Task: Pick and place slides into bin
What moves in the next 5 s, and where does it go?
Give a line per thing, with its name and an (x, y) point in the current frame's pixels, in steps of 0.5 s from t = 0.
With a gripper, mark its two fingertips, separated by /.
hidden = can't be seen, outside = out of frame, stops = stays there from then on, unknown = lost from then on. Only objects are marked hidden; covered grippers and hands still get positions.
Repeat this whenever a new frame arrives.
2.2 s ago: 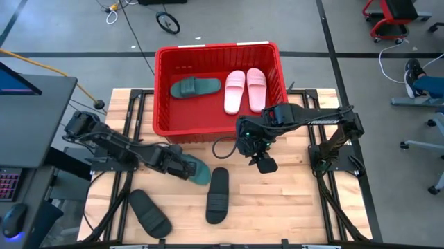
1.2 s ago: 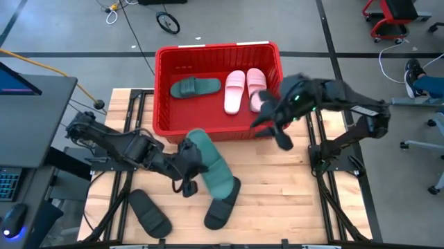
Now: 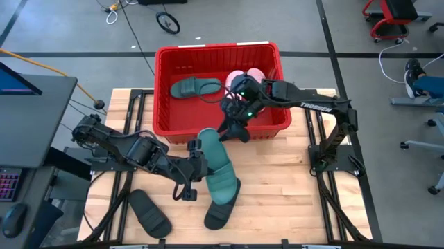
green slide sandal: (217, 166) (218, 166) (220, 167) (223, 166) (223, 153) (213, 88) (200, 63) (196, 75) (195, 90) (192, 97) (194, 105)
robot's left gripper: (213, 172)/(213, 173) (211, 176)/(211, 176) (212, 174)/(212, 175) (211, 175)/(211, 176) (198, 173)/(199, 175) (199, 174)/(199, 175) (206, 146)/(206, 146) (190, 99)/(190, 99) (184, 80)/(185, 80) stops
robot's right gripper: (219, 139)/(217, 131) (221, 128)/(221, 119) (218, 139)/(218, 131) (216, 145)/(215, 141) (223, 147)/(223, 145) (224, 70)/(226, 68) (218, 52)/(220, 52) (209, 63)/(211, 64) (211, 76)/(213, 76) (203, 91)/(206, 91) (209, 99)/(216, 97)

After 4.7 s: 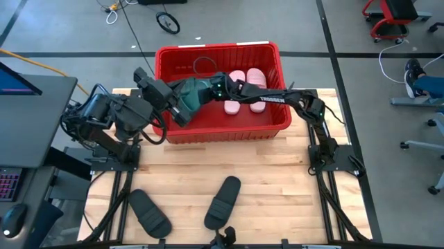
green slide sandal: (191, 98) (196, 109) (197, 110) (198, 111) (198, 111) (198, 111) (198, 104) stops
robot's left gripper: (184, 79)/(185, 80) (184, 79)/(185, 79) (188, 76)/(189, 76) (188, 88)/(189, 88) (196, 109)/(196, 109) (193, 115)/(193, 115) (190, 113)/(190, 113) (187, 97)/(187, 97) (203, 80)/(203, 81) (209, 92)/(209, 92) (207, 122)/(208, 124)
robot's right gripper: (202, 93)/(207, 92) (213, 98)/(220, 95) (223, 79)/(229, 74) (244, 81)/(245, 80) (243, 86)/(243, 85) (243, 85)/(244, 85) (244, 85)/(244, 85) (244, 85)/(244, 85) (243, 133)/(243, 133) (243, 176)/(241, 169) (227, 203)/(228, 195)

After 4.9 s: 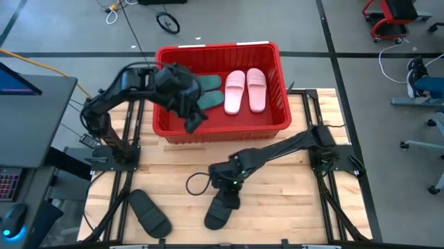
black slide sandal: (223, 203) (222, 205) (222, 206) (222, 205) (222, 203) (229, 165) (239, 103) (240, 93) (236, 105) (239, 119) (242, 130)
red plastic bin: (221, 92) (221, 92) (221, 92) (221, 92) (221, 92) (221, 92) (221, 92) (221, 92) (221, 92) (220, 94) (218, 101)
pink slide sandal: (234, 92) (234, 92) (234, 92) (234, 92) (234, 92) (234, 92) (234, 92) (234, 92) (234, 92) (234, 94) (234, 102)
pink slide sandal: (257, 90) (257, 90) (257, 90) (257, 90) (257, 90) (257, 90) (257, 90) (257, 90) (257, 90) (257, 93) (257, 100)
robot's left gripper: (207, 117)/(207, 118) (207, 133)/(207, 134) (207, 133)/(207, 134) (207, 133)/(207, 133) (207, 133)/(207, 133) (207, 132)/(207, 133) (200, 103)/(200, 103) (193, 67)/(193, 68) (161, 31)/(161, 32) (136, 13)/(138, 14) (119, 8)/(121, 8)
robot's right gripper: (227, 203)/(228, 195) (226, 206)/(227, 199) (223, 205)/(224, 199) (223, 213)/(224, 206) (217, 212)/(218, 210) (212, 186)/(212, 185) (233, 104)/(233, 104) (231, 91)/(231, 91) (226, 101)/(227, 101) (231, 122)/(231, 122) (233, 132)/(234, 133)

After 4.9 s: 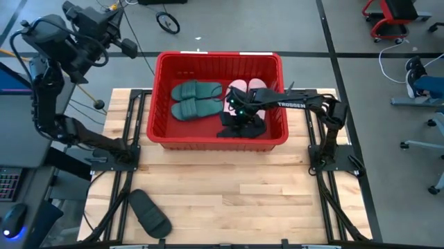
black slide sandal: (150, 214) (150, 214) (150, 214) (150, 214) (150, 214) (150, 214) (150, 214) (150, 214) (151, 216) (165, 199) (187, 170)
robot's left gripper: (123, 9)/(123, 9) (116, 7)/(116, 7) (119, 12)/(120, 13) (144, 47)/(145, 48) (165, 122)/(165, 122) (148, 184)/(149, 184) (144, 203)/(148, 207) (146, 207)/(152, 214) (152, 213)/(156, 219) (155, 220)/(156, 222) (189, 221)/(190, 221)
robot's right gripper: (231, 131)/(232, 131) (236, 133)/(238, 133) (242, 130)/(246, 128) (247, 112)/(250, 109) (249, 112)/(251, 107) (247, 136)/(249, 131) (248, 157)/(250, 151) (249, 164)/(251, 158) (249, 164)/(250, 158) (250, 164)/(251, 158) (248, 155)/(250, 149)

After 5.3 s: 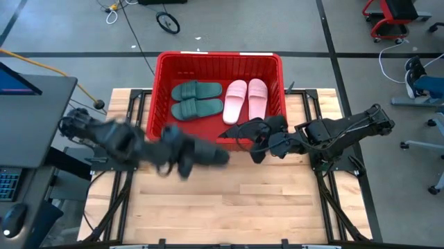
black slide sandal: (200, 152) (198, 102) (198, 120) (192, 129) (195, 131) stops
robot's left gripper: (201, 159)/(201, 159) (205, 101)/(205, 101) (208, 117)/(208, 117) (199, 124)/(201, 123) (188, 128)/(195, 126) (193, 111)/(199, 110) (200, 94)/(205, 96) (185, 106)/(186, 111) (151, 109)/(149, 118) (146, 134)/(140, 143) (159, 151)/(153, 158)
robot's right gripper: (247, 137)/(251, 132) (248, 134)/(252, 129) (251, 134)/(254, 129) (258, 136)/(261, 131) (258, 136)/(261, 131) (258, 136)/(261, 130) (270, 129)/(274, 123) (303, 118)/(303, 113) (312, 114)/(312, 108) (313, 124)/(310, 118) (298, 143)/(294, 138)

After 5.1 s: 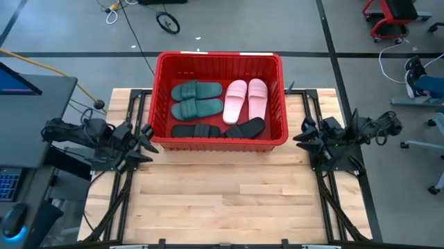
robot's left gripper: (160, 153)/(154, 160) (153, 157)/(147, 165) (150, 155)/(144, 162) (151, 156)/(145, 163) (147, 167)/(139, 174) (150, 168)/(143, 175) (154, 159)/(149, 167) (156, 156)/(151, 164) (152, 167)/(145, 174) (155, 176)/(149, 182) (160, 179)/(154, 186)
robot's right gripper: (296, 145)/(292, 139) (294, 150)/(291, 145) (302, 146)/(299, 140) (295, 152)/(291, 147) (293, 156)/(289, 150) stops

